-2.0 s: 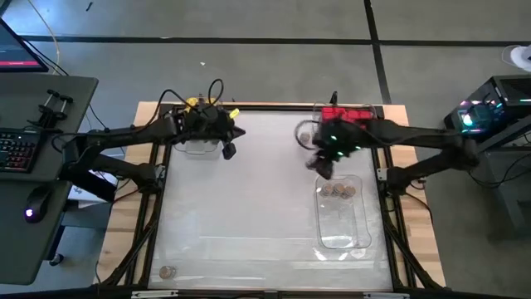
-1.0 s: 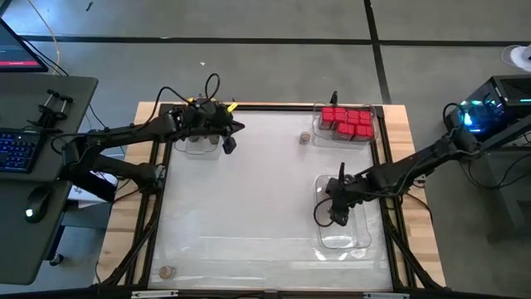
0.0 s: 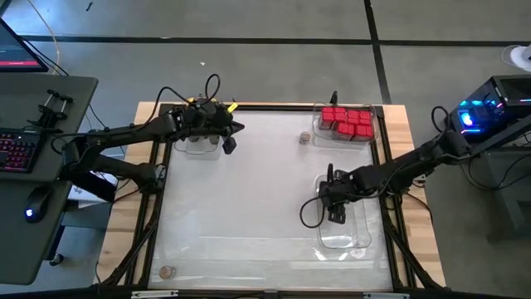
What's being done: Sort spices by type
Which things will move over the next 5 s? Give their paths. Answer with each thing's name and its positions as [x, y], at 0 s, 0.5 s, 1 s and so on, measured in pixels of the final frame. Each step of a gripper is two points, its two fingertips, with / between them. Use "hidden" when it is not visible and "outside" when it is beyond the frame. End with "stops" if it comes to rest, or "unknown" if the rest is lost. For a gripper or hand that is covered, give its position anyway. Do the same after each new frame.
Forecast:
robot's left gripper: [244, 126]/[244, 126] [242, 129]/[242, 129] [242, 130]/[242, 130] [241, 130]/[241, 130] [243, 131]/[243, 131] [245, 135]/[245, 135] [245, 135]/[245, 135] [245, 135]/[245, 135] [246, 141]/[246, 141] [239, 148]/[239, 148] [235, 144]/[235, 144]
robot's right gripper: [328, 207]/[330, 196] [328, 206]/[328, 200] [330, 202]/[330, 202] [328, 195]/[328, 195] [327, 202]/[327, 202] [329, 215]/[329, 215] [327, 205]/[327, 205] [313, 184]/[313, 184] [297, 138]/[298, 132] [300, 141]/[299, 127] [305, 143]/[304, 129]

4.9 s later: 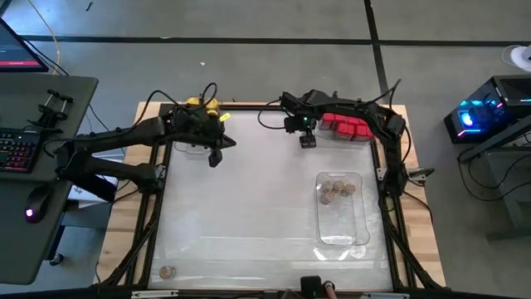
brown-lidded spice jar: hidden hidden hidden [297, 135] hidden hidden hidden hidden hidden [339, 199] [339, 199]
robot's left gripper: [235, 143]/[235, 143] [235, 144]/[235, 144] [239, 133]/[239, 133] [243, 128]/[243, 128] [254, 128]/[254, 128] [255, 128]/[255, 128] [255, 128]/[255, 128] [254, 130]/[254, 130] [219, 197]/[219, 197] [190, 269]/[190, 269] [164, 272]/[164, 272]
robot's right gripper: [305, 141]/[304, 127] [307, 140]/[305, 131] [299, 132]/[299, 126] [306, 157]/[306, 149] [340, 206]/[342, 199] [341, 204]/[341, 196] [342, 204]/[343, 193] [338, 196]/[338, 184] [293, 161]/[297, 155] [277, 169]/[277, 169] [278, 176]/[278, 176]

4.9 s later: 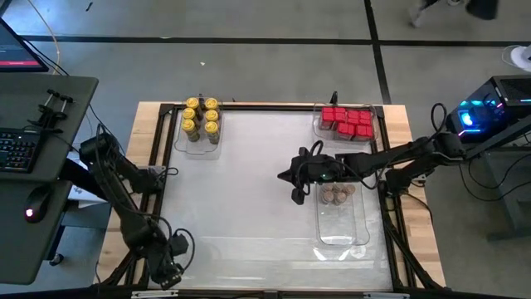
robot's left gripper: [166, 272]/[166, 272] [162, 276]/[162, 276] [182, 267]/[182, 267] [251, 208]/[251, 208] [243, 183]/[243, 183] [228, 173]/[228, 173] [229, 175]/[229, 175] [227, 176]/[227, 176] [227, 160]/[227, 160] [228, 152]/[228, 152] [228, 152]/[228, 152]
robot's right gripper: [278, 176]/[278, 176] [278, 176]/[278, 176] [277, 176]/[277, 175] [273, 176]/[273, 176] [278, 165]/[279, 162] [281, 188]/[279, 172] [282, 195]/[280, 181] [281, 188]/[281, 179] [310, 184]/[312, 175] [353, 208]/[355, 200] [353, 205]/[354, 196]

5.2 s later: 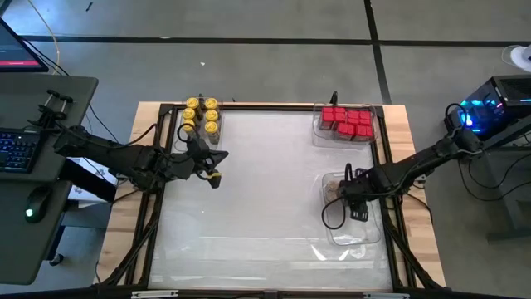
robot's left gripper: [228, 153]/[228, 153] [228, 154]/[228, 154] [227, 155]/[227, 155] [227, 155]/[227, 155] [227, 155]/[227, 155] [227, 156]/[227, 156] [226, 159]/[226, 159] [223, 159]/[223, 159] [213, 160]/[213, 160] stops
robot's right gripper: [352, 206]/[354, 194] [356, 205]/[356, 189] [356, 201]/[356, 201] [358, 198]/[358, 198] [361, 220]/[361, 220] [337, 241]/[337, 241] [329, 248]/[329, 248] [331, 194]/[331, 194] [330, 161]/[330, 161] [337, 172]/[337, 172] [333, 159]/[333, 159]

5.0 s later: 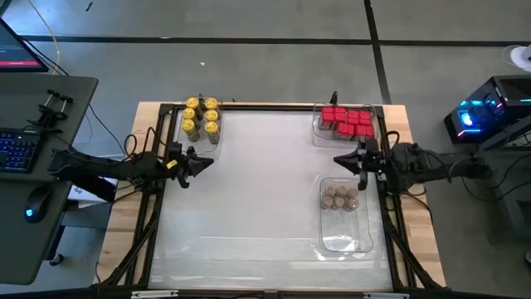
robot's left gripper: [214, 162]/[214, 162] [214, 162]/[214, 162] [214, 163]/[214, 163] [212, 168]/[212, 168] [209, 162]/[209, 162] [208, 166]/[208, 166] [208, 179]/[208, 179] stops
robot's right gripper: [333, 159]/[333, 159] [335, 166]/[335, 166] [332, 171]/[332, 171] stops

